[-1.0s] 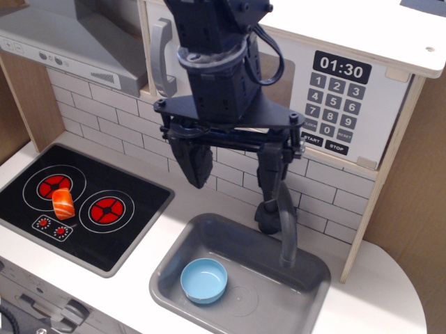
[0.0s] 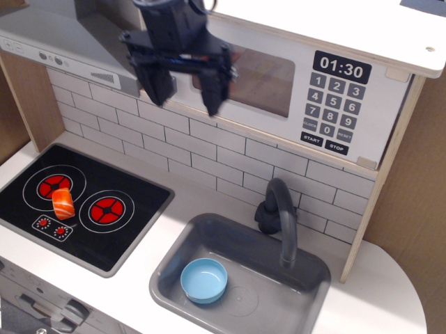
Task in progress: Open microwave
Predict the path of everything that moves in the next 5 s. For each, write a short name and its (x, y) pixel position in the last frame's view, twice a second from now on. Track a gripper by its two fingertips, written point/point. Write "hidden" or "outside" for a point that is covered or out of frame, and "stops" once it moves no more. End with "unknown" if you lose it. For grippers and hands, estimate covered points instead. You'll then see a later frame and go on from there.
white microwave door: (270, 85) (270, 85) (270, 85) (270, 85) (270, 85) (258, 103) (256, 106) (256, 104) (256, 103) (255, 108) (247, 131)
black robot gripper: (160, 106)/(213, 115) (133, 74)/(183, 79) (120, 54)/(169, 60) (131, 62)/(167, 70) (146, 70)/(163, 74) (111, 113)/(133, 120) (59, 148)/(105, 168) (16, 87)/(74, 91) (2, 54)/(60, 51) (58, 95)/(113, 91) (103, 155)/(157, 156)

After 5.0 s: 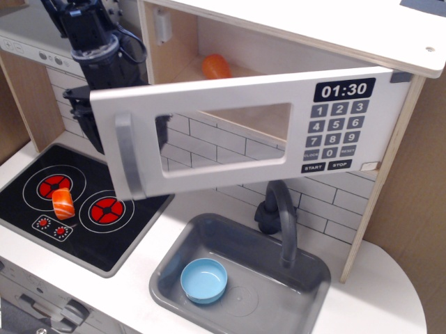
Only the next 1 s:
white microwave door: (247, 131) (258, 167) (294, 209)
black robot gripper: (103, 155)/(157, 156) (124, 204)/(183, 208) (171, 253)/(240, 257)

